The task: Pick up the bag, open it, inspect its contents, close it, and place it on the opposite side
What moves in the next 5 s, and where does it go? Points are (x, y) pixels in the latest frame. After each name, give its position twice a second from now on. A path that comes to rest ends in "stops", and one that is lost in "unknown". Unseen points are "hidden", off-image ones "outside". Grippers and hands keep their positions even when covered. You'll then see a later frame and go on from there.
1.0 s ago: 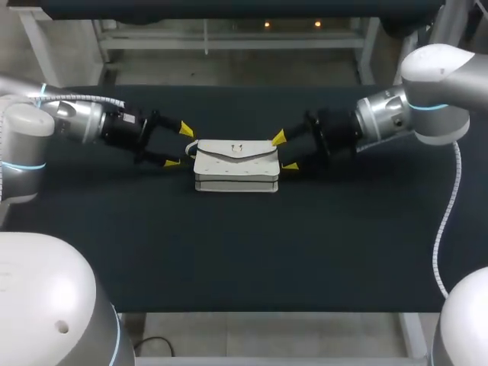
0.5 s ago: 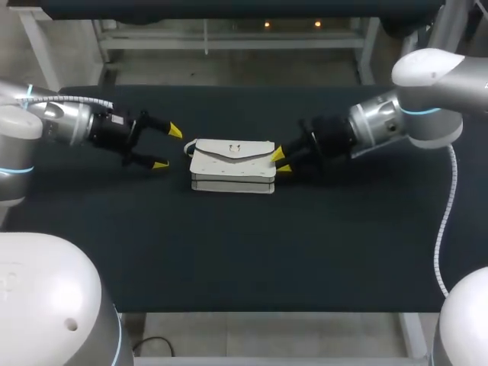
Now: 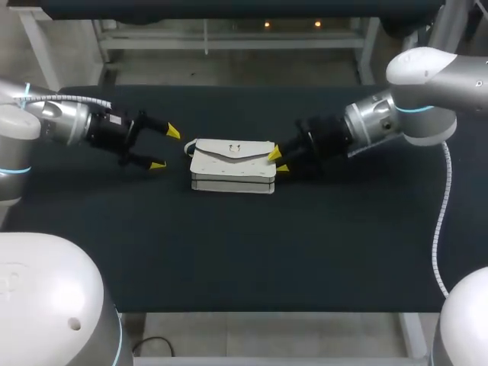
white handbag: (233, 165) (232, 165) (232, 165) (252, 160) (271, 156) (271, 156) (300, 148) (337, 136) (359, 130) (372, 129) (386, 125)
robot's left gripper: (167, 149) (160, 148) (154, 148) (145, 140) (151, 129) (151, 128) (141, 124) (129, 118) (119, 118) stops
robot's right gripper: (275, 164) (274, 163) (272, 163) (291, 156) (311, 150) (310, 150) (340, 140) (379, 129) (402, 125) (402, 124) (428, 122)

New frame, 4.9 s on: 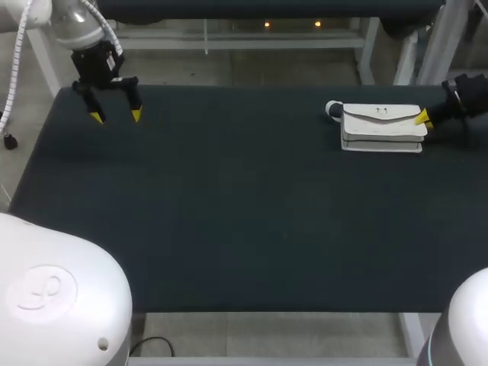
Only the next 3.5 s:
white handbag: (382, 127) (404, 117) (419, 108) (429, 102) stops
robot's right gripper: (422, 123) (444, 113) (457, 105) (469, 99) (468, 103) (476, 103) (486, 98) (480, 87)

